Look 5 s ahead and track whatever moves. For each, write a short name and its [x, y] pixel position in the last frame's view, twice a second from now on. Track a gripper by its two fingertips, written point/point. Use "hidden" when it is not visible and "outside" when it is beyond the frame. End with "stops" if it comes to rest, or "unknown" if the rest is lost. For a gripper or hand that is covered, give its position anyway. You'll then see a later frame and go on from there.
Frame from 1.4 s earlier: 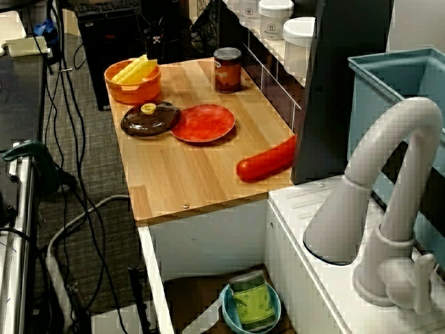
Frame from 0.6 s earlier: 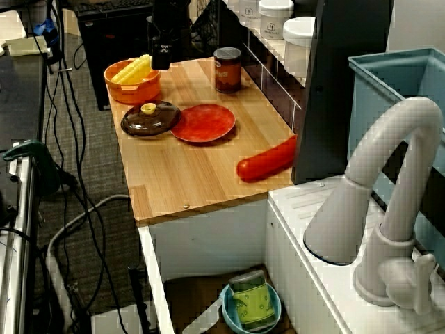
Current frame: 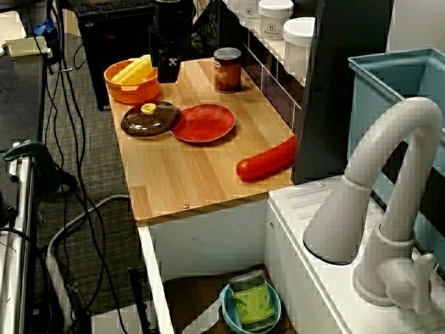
red toy sausage: [270, 159] [270, 159] [270, 159] [270, 159] [270, 159] [270, 159] [270, 159] [269, 157] [267, 155] [265, 152] [257, 140]
black robot gripper: [168, 81]/[156, 65] [178, 96]/[163, 79] [188, 110]/[169, 92] [201, 127]/[178, 107] [236, 140]/[211, 120] [266, 156]/[239, 135] [277, 166]/[250, 145] [276, 172]/[251, 151] [270, 170]/[249, 152] [264, 169]/[246, 153] [254, 156]/[237, 141]

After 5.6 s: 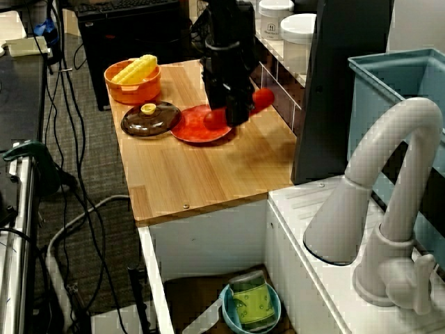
red toy sausage: [239, 110] [215, 87] [193, 70] [177, 51] [162, 40] [153, 29] [145, 31] [142, 37] [139, 44] [141, 52] [143, 59]
black robot gripper: [234, 125]/[218, 109] [211, 100]/[194, 85] [186, 82]/[172, 68] [169, 63]/[158, 50] [154, 51]/[143, 38] [145, 40]/[135, 29] [138, 43]/[127, 31] [135, 50]/[125, 38] [133, 58]/[122, 45] [134, 62]/[121, 48] [135, 66]/[119, 51]

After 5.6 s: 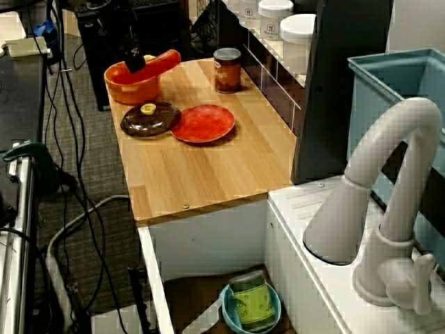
black robot gripper: [137, 71]/[118, 55] [143, 69]/[124, 54] [149, 66]/[131, 53] [149, 71]/[134, 57] [147, 80]/[133, 65] [144, 89]/[132, 73] [143, 98]/[131, 81] [145, 103]/[133, 86] [149, 106]/[136, 89] [153, 113]/[140, 97] [156, 116]/[143, 103]

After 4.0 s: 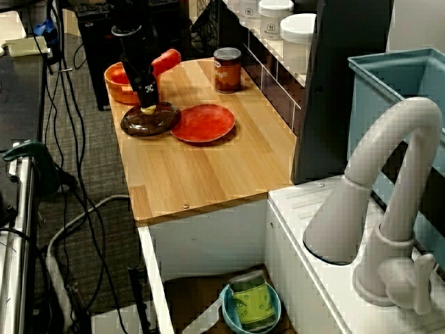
dark transparent lid with yellow knob: [150, 118] [150, 119] [150, 119] [149, 118] [148, 113] [155, 108] [163, 116] [166, 139] [171, 156] [178, 173] [182, 177]
black robot gripper: [149, 106]/[136, 89] [153, 113]/[140, 97] [156, 116]/[143, 103] [156, 114]/[145, 103] [155, 108]/[144, 98] [161, 103]/[151, 93] [169, 111]/[159, 100] [172, 135]/[163, 123] [177, 152]/[167, 140] [184, 172]/[175, 158] [189, 177]/[179, 163]

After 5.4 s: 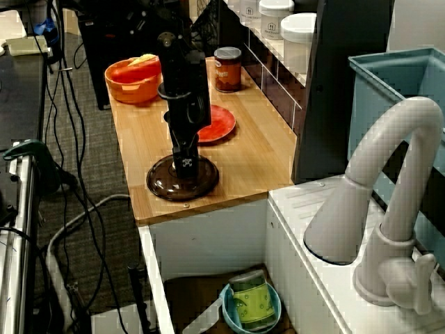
dark transparent lid with yellow knob: [182, 177] [182, 177] [182, 177] [182, 177] [182, 177] [182, 177] [182, 177] [182, 177] [182, 177] [184, 178] [189, 185]
black robot gripper: [187, 177]/[177, 155] [178, 137]/[167, 118] [171, 117]/[159, 100] [164, 125]/[152, 106] [159, 132]/[147, 113] [161, 138]/[151, 120] [164, 139]/[157, 131] [165, 142]/[159, 138] [166, 149]/[161, 144] [172, 160]/[166, 155] [181, 169]/[174, 164]

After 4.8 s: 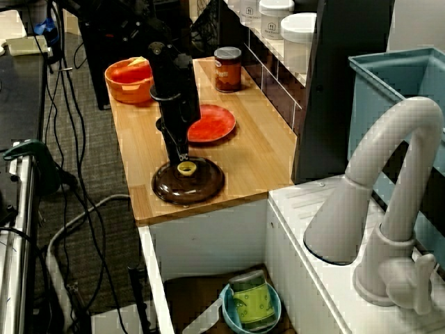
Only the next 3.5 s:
dark transparent lid with yellow knob: [188, 180] [191, 193] [193, 205] [220, 269] [236, 307] stops
black robot gripper: [181, 165]/[174, 160] [183, 175]/[175, 170] [184, 186]/[177, 180] [184, 189]/[176, 185] [183, 186]/[175, 182] [180, 170]/[172, 166] [172, 139]/[165, 135] [165, 117]/[159, 113]

